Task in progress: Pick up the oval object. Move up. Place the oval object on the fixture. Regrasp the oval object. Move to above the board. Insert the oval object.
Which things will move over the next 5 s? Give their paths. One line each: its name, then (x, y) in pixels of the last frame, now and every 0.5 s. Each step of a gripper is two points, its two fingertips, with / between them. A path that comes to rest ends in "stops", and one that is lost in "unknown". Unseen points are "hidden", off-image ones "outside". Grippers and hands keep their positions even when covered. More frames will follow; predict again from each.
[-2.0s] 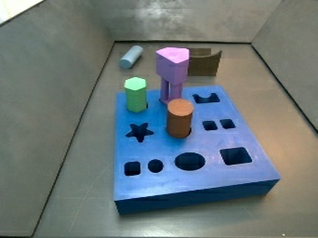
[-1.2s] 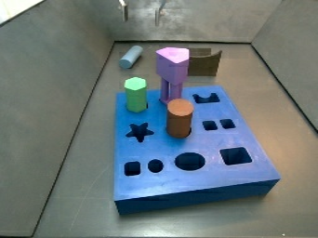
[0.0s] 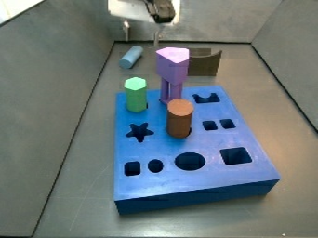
light blue oval peg: (131, 57) (131, 57) (132, 57) (134, 58) (133, 56) (133, 46) (132, 33) (130, 17) (129, 0) (143, 8) (165, 22)
gripper: (155, 46)/(131, 42) (151, 58)/(127, 52) (146, 58)/(132, 54) (145, 57)/(135, 55) (144, 55)/(134, 53) (145, 45)/(134, 44) (145, 33)/(134, 32) (145, 18)/(133, 17) outside (156, 9)/(141, 8) (173, 21)/(158, 20)

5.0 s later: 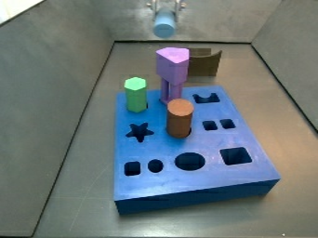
light blue oval peg: (165, 22) (182, 25) (195, 11) (200, 0) (200, 5) (199, 19) (197, 34) (195, 49) (194, 58) stops
gripper: (173, 21)/(158, 20) (192, 28)/(176, 27) (202, 12)/(187, 13) (205, 3)/(190, 3) (206, 6)/(191, 6) (203, 33)/(189, 33) (202, 53)/(190, 53) (210, 58)/(183, 57) (214, 38)/(185, 37) (220, 20)/(188, 17) (228, 2)/outside

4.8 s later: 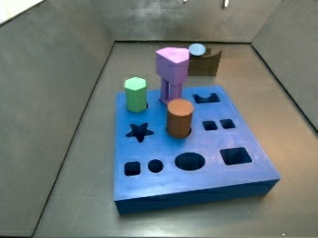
light blue oval peg: (194, 58) (194, 58) (194, 58) (194, 58) (194, 58) (194, 58) (194, 58) (194, 58) (194, 58) (195, 55) (199, 40)
gripper: (224, 6)/(190, 2) (228, 3)/outside (226, 3)/outside (224, 0)/outside outside outside (216, 9)/(183, 8) (211, 32)/(181, 33) (210, 51)/(181, 52) (210, 52)/(182, 53) (205, 45)/(192, 46)

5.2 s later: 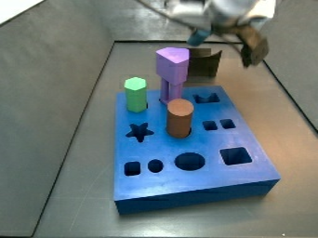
light blue oval peg: (200, 34) (204, 12) (205, 0) hidden hidden hidden hidden (179, 7) (185, 45) (195, 103) (204, 135)
gripper: (208, 36)/(194, 35) (213, 9)/(198, 9) outside outside outside outside outside outside (217, 17)/(183, 17) (209, 97)/(177, 101) (218, 127)/(191, 132)

